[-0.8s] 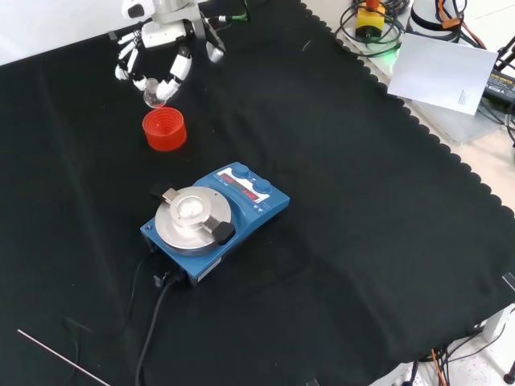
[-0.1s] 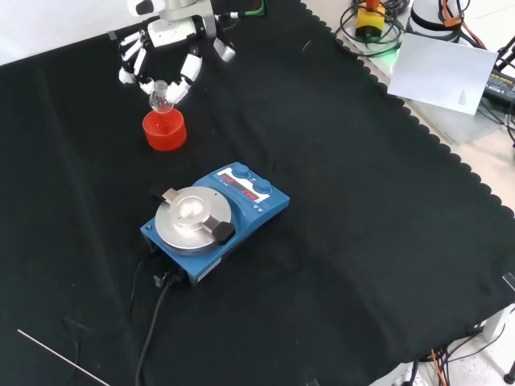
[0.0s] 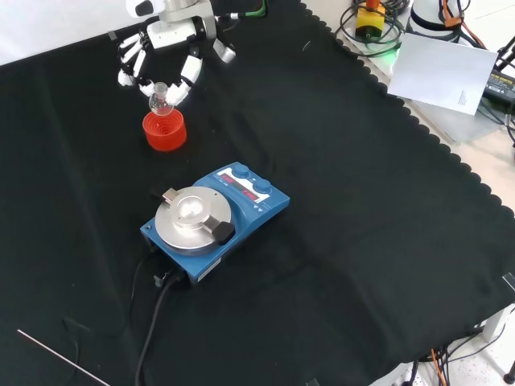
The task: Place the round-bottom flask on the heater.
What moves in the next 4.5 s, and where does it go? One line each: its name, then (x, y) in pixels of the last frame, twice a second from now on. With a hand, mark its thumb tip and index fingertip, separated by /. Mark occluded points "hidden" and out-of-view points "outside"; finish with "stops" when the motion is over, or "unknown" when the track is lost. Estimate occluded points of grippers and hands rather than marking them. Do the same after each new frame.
clear glass round-bottom flask: (161, 100) (163, 126) (171, 154) (179, 173) (181, 182) (183, 191) (184, 197) (186, 199) stops
white five-fingered robot hand: (171, 100)/(152, 92) (174, 124)/(154, 118) (184, 150)/(162, 147) (192, 169)/(170, 167) (194, 179)/(172, 177) (195, 187)/(173, 186) (195, 193)/(173, 191) (195, 194)/(173, 192) (196, 196)/(169, 196) (205, 198)/(153, 199)

